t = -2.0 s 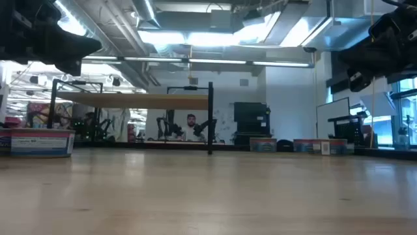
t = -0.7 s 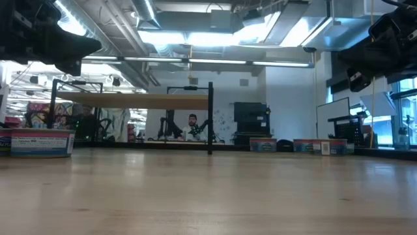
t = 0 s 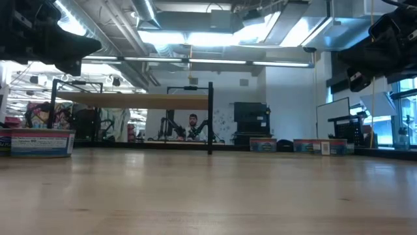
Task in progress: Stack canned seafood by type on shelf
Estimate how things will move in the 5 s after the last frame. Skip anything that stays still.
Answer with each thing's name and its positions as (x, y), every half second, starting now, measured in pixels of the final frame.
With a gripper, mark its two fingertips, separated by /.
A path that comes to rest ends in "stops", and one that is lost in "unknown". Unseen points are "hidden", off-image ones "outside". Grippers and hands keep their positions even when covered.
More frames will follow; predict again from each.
blue and red tuna can: (330, 148) (330, 148) (330, 148) (330, 148) (330, 148) (330, 148) (330, 148) (330, 148) (322, 148) (308, 148) (287, 148)
robot's left gripper: (100, 45)/(100, 44) (100, 45)/(100, 44) (101, 44)/(100, 43) (105, 37)/(104, 36) (112, 49)/(112, 49) (113, 52)/(113, 52) stops
robot's right gripper: (340, 57)/(339, 58) (340, 57)/(339, 58) (333, 58)/(332, 59) (332, 57)/(331, 58) (321, 54)/(321, 55) (316, 84)/(317, 84) (321, 121)/(322, 121) (330, 139)/(331, 138) (324, 142)/(324, 142) (313, 141)/(314, 141) (288, 141)/(288, 141)

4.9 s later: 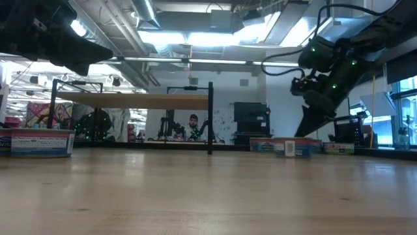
blue and red tuna can: (293, 148) (266, 148) (241, 148) (235, 148) (229, 148) stops
robot's left gripper: (113, 54)/(113, 54) (118, 62)/(117, 61) (131, 69)/(131, 69) (160, 78)/(160, 78) (194, 87)/(194, 87) (196, 86)/(196, 86) (197, 90)/(202, 85) (196, 98)/(200, 90) (195, 121)/(198, 119) (199, 133)/(201, 133) (203, 142)/(207, 145)
robot's right gripper: (295, 141)/(295, 141) (270, 139)/(270, 139) (247, 142)/(247, 142) (230, 141)/(230, 141) (229, 132)/(229, 132) (257, 95)/(257, 95) (286, 114)/(286, 114) (275, 122)/(273, 124) (261, 131)/(255, 133) (258, 132)/(252, 134) (252, 134)/(247, 136)

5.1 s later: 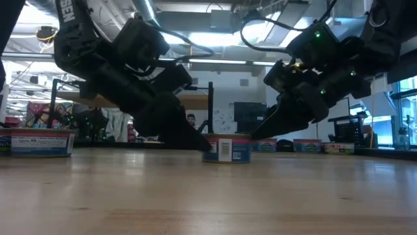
blue and red tuna can: (227, 148) (229, 148) (223, 148) (223, 148) (223, 148) (222, 146) (219, 143) (219, 142) (219, 142) (217, 140) (217, 134)
robot's left gripper: (206, 144)/(209, 148) (212, 146)/(216, 153) (199, 122)/(201, 123) (206, 117)/(208, 115) (207, 132)/(209, 132) (199, 138)/(199, 138) (197, 139)/(198, 139) (198, 138)/(198, 138) (198, 138)/(198, 138) (197, 138)/(198, 139) (195, 128)/(195, 128)
robot's right gripper: (250, 137)/(245, 138) (244, 145)/(240, 144) (243, 144)/(239, 143) (242, 143)/(238, 143) (242, 143)/(238, 143) (254, 131)/(247, 131) (257, 124)/(240, 106) (252, 152)/(230, 122) (241, 160)/(220, 129) (228, 152)/(215, 128) (225, 145)/(219, 129)

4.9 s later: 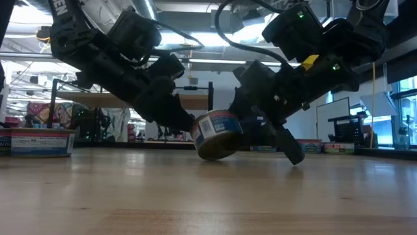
blue and red tuna can: (217, 135) (219, 129) (220, 124) (219, 116) (213, 107) (207, 98) (199, 76) (190, 53) (189, 65) (190, 86) (194, 88)
robot's left gripper: (197, 133)/(198, 133) (187, 101)/(187, 100) (190, 93)/(188, 93) (197, 90)/(193, 92) (201, 90)/(198, 95) (202, 89)/(199, 93) (192, 58)/(192, 63) (185, 37)/(189, 44) (182, 65)/(185, 72) (188, 80)/(190, 89) (191, 84)/(193, 93)
robot's right gripper: (224, 147)/(217, 130) (226, 129)/(224, 118) (225, 128)/(224, 118) (222, 123)/(221, 113) (211, 106)/(212, 100) (208, 101)/(209, 97) (247, 92)/(241, 86) (277, 126)/(266, 119) stops

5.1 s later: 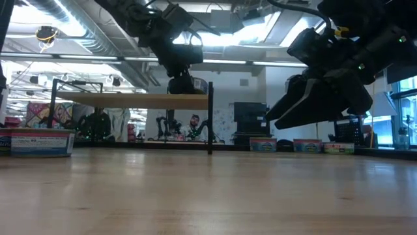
blue and red tuna can: (43, 143) (43, 143) (43, 143) (43, 143) (43, 143) (43, 143) (68, 144) (114, 145) (160, 147) (201, 148) (201, 148)
robot's left gripper: (191, 83)/(193, 94) (193, 85)/(197, 95) (193, 83)/(197, 92) (193, 69)/(196, 76) (132, 75)/(129, 74) (54, 113)/(46, 114) (66, 132)/(59, 133) (109, 139)/(101, 139) (160, 141)/(156, 141) (203, 122)/(203, 120) (186, 119)/(185, 118)
robot's right gripper: (275, 125)/(265, 117) (275, 126)/(266, 118) (275, 126)/(266, 118) (274, 126)/(266, 117) (274, 125)/(265, 117) (273, 123)/(264, 116) (271, 122)/(264, 114) (271, 122)/(264, 114) (270, 121)/(264, 113) (267, 117)/(262, 111) (254, 95)/(251, 93)

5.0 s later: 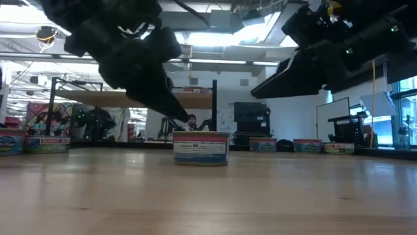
blue and red tuna can: (201, 148) (200, 148) (200, 148) (198, 145) (197, 143) (196, 143) (197, 143) (199, 138) (205, 127) (205, 78) (199, 30)
robot's left gripper: (186, 119)/(185, 118) (182, 129)/(181, 128) (183, 136)/(182, 135) (181, 139)/(181, 139) (177, 140)/(177, 140) (178, 139)/(178, 139) (178, 139)/(178, 139) (179, 138)/(179, 138) (176, 110)/(176, 109) (160, 111)/(161, 111) (163, 106)/(164, 106)
robot's right gripper: (253, 95)/(251, 93) (230, 109)/(228, 105) (230, 125)/(216, 108) (232, 150)/(214, 122) (212, 159)/(199, 125) (221, 174)/(203, 140) (221, 172)/(203, 140) (214, 165)/(203, 146) (215, 146)/(209, 129) (220, 89)/(217, 76) (206, 30)/(207, 20)

